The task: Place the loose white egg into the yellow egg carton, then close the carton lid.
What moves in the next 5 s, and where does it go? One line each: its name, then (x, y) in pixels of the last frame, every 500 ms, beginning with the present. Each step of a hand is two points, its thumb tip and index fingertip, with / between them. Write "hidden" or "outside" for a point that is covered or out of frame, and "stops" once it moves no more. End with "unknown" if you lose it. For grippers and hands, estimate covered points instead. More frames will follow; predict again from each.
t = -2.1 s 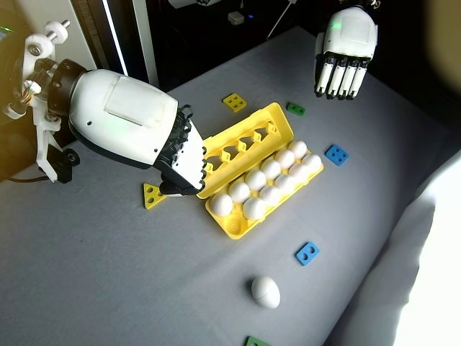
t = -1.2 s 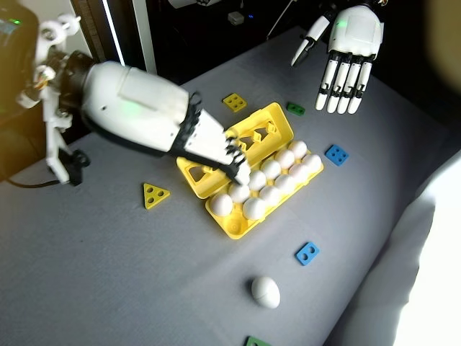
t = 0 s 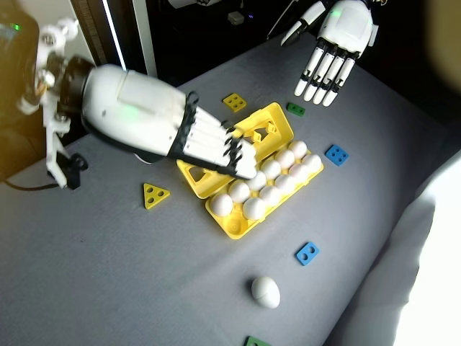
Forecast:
left robot hand: (152, 159)/(253, 175) (159, 228)/(247, 264) (220, 270)/(321, 304) (232, 305)/(328, 331) (239, 303)/(335, 315) (249, 302)/(339, 310) (256, 303)/(346, 312) (259, 304)/(349, 314) (259, 304)/(347, 315) (259, 305)/(345, 317) (256, 306)/(341, 321)
right robot hand: (282, 45)/(297, 94) (289, 46)/(305, 95) (287, 40)/(300, 89) (289, 40)/(301, 88) (283, 43)/(293, 90) (280, 48)/(290, 94) (281, 50)/(292, 97) (281, 52)/(291, 98) stops

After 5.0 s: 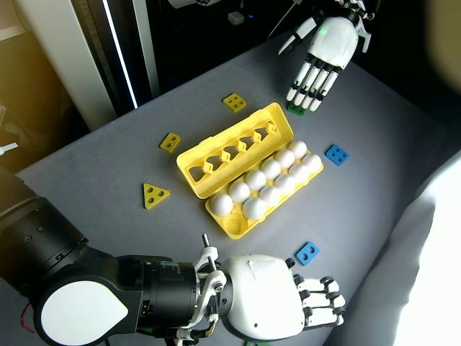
left robot hand: (256, 306)/(341, 321) (256, 307)/(341, 322) (253, 309)/(337, 326) (251, 309)/(332, 327) (249, 308)/(327, 328) (247, 307)/(323, 329) (247, 307)/(321, 329) (249, 307)/(319, 330) (250, 299)/(320, 318) (248, 278)/(327, 288) (242, 258)/(329, 255)

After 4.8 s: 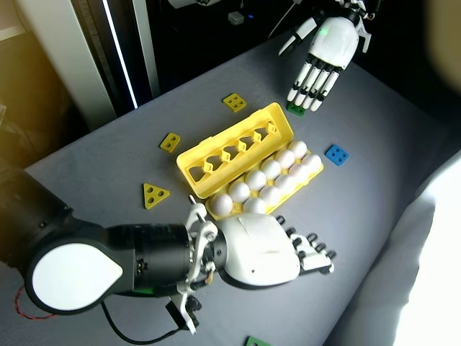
left robot hand: (246, 265)/(331, 270) (236, 247)/(326, 234) (233, 244)/(318, 225) (230, 242)/(308, 216) (228, 244)/(303, 216) (229, 244)/(304, 215) (231, 243)/(305, 214) (231, 241)/(306, 211) (232, 240)/(308, 209) stops

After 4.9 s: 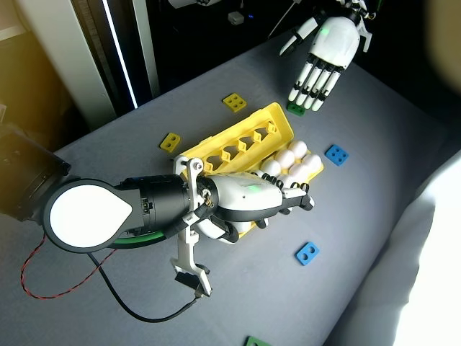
left robot hand: (234, 239)/(310, 208) (233, 239)/(311, 208) (228, 235)/(313, 203) (232, 232)/(320, 208) (236, 229)/(326, 212) (231, 224)/(325, 215) (197, 209)/(287, 213) (171, 197)/(260, 210) (162, 192)/(253, 209) stops
right robot hand: (280, 55)/(291, 100) (280, 55)/(291, 100) (280, 55)/(291, 100) (276, 52)/(285, 98) (271, 49)/(279, 97) (267, 48)/(275, 96) (267, 51)/(276, 99) (266, 53)/(275, 101) (262, 55)/(270, 103) (257, 59)/(263, 106) (251, 60)/(256, 108)

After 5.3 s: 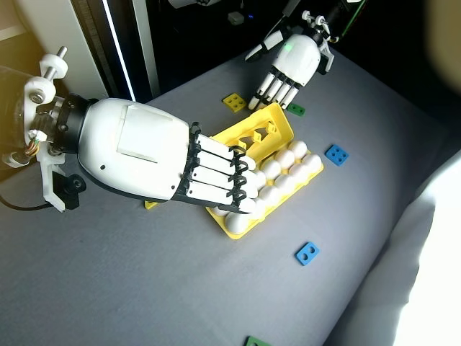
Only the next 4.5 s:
yellow egg carton: (250, 171) (251, 170) (264, 182) stops
right robot hand: (246, 60)/(251, 108) (243, 58)/(249, 107) (270, 69)/(284, 119) (275, 72)/(290, 122) (277, 76)/(292, 126) (284, 66)/(300, 115) (293, 30)/(312, 79) (301, 18)/(322, 66) (286, 26)/(302, 73) (278, 34)/(296, 80)

